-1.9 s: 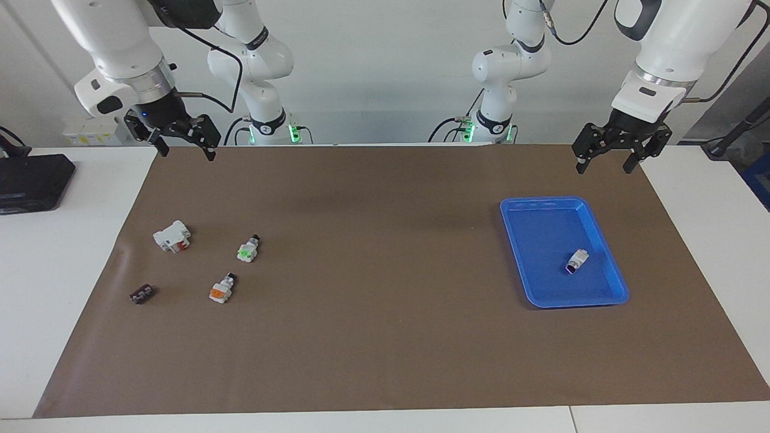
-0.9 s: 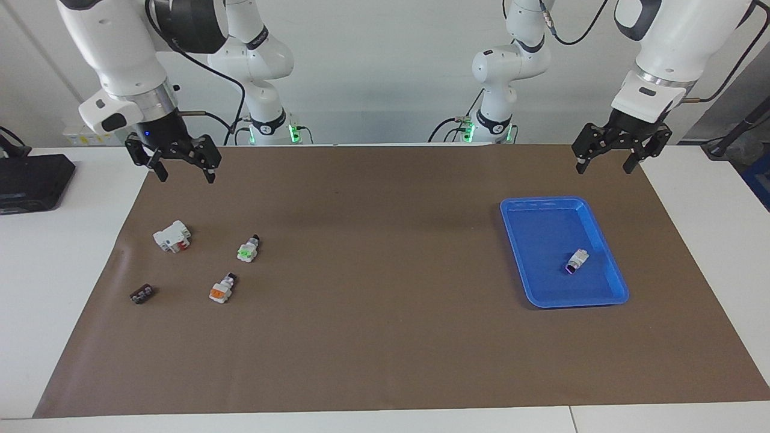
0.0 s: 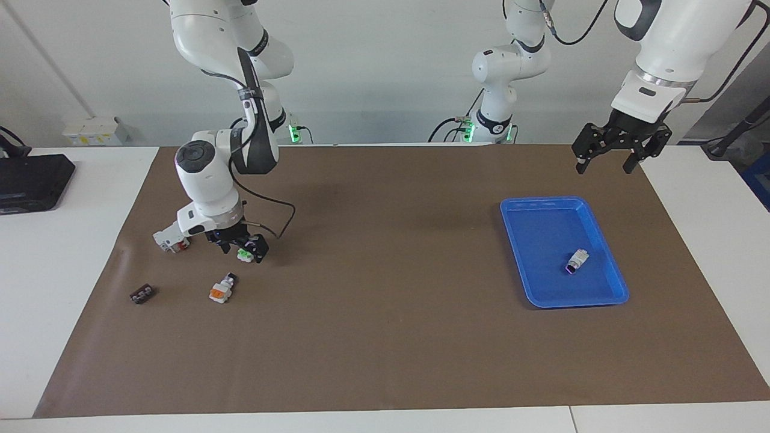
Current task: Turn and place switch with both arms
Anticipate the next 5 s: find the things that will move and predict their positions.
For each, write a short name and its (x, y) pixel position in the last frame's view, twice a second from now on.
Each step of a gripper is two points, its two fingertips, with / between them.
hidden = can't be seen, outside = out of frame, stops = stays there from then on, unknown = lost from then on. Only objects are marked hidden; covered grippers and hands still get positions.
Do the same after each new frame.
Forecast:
white and green rotary switch with black knob: (248, 250) (248, 250) (248, 250) (249, 250) (283, 232) (336, 179) (392, 143) (432, 148) (434, 148) (444, 142) (444, 142)
robot's left gripper: (582, 170)/(626, 169) (582, 170)/(626, 169) (582, 170)/(626, 169) (582, 170)/(626, 169) (582, 170)/(626, 169) (582, 170)/(626, 169) (572, 170)/(614, 170) (538, 161)/(568, 164) (517, 152)/(531, 144) (485, 143)/(491, 131) (471, 131)/(473, 117)
robot's right gripper: (229, 252)/(259, 261) (233, 251)/(262, 259) (234, 252)/(260, 260) (245, 256)/(257, 261) (276, 240)/(284, 248) (327, 188)/(334, 199) (386, 147)/(388, 160) (428, 150)/(428, 163) (430, 151)/(430, 164) (438, 145)/(439, 157) (438, 145)/(439, 158)

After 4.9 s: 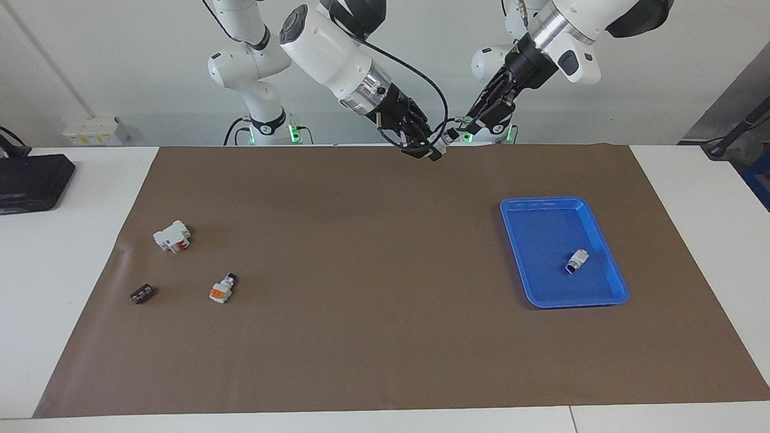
robot's left gripper: (471, 132)/(474, 118) (468, 131)/(469, 116) (461, 143)/(460, 129) (459, 142)/(458, 129) (454, 138)/(453, 129) (453, 135)/(453, 133) (453, 137)/(453, 135) (452, 138)/(454, 137) stops

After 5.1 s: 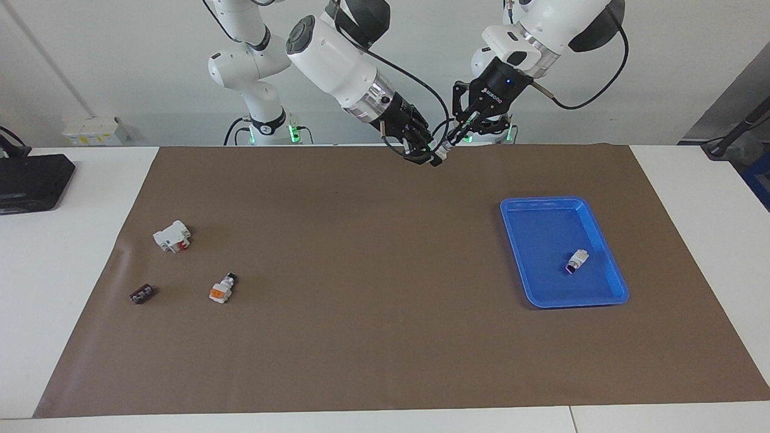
white and green rotary switch with black knob: (444, 148) (444, 148) (445, 150) (455, 155) (508, 172) (536, 201) (546, 224) (542, 230) stops
robot's left gripper: (453, 137)/(457, 140) (453, 137)/(457, 139) (454, 140)/(458, 142) (479, 149)/(482, 151) (541, 166)/(544, 167) (557, 195)/(560, 196) (554, 214)/(560, 215) (560, 208)/(592, 211) (553, 194)/(588, 196) (532, 182)/(570, 181) (570, 180)/(611, 175)
robot's right gripper: (438, 150)/(439, 163) (438, 150)/(440, 163) (433, 142)/(435, 166) (421, 138)/(428, 164) (362, 158)/(388, 172) (251, 197)/(290, 203) (196, 170)/(237, 175) (174, 160)/(216, 164) (174, 155)/(217, 157) stops

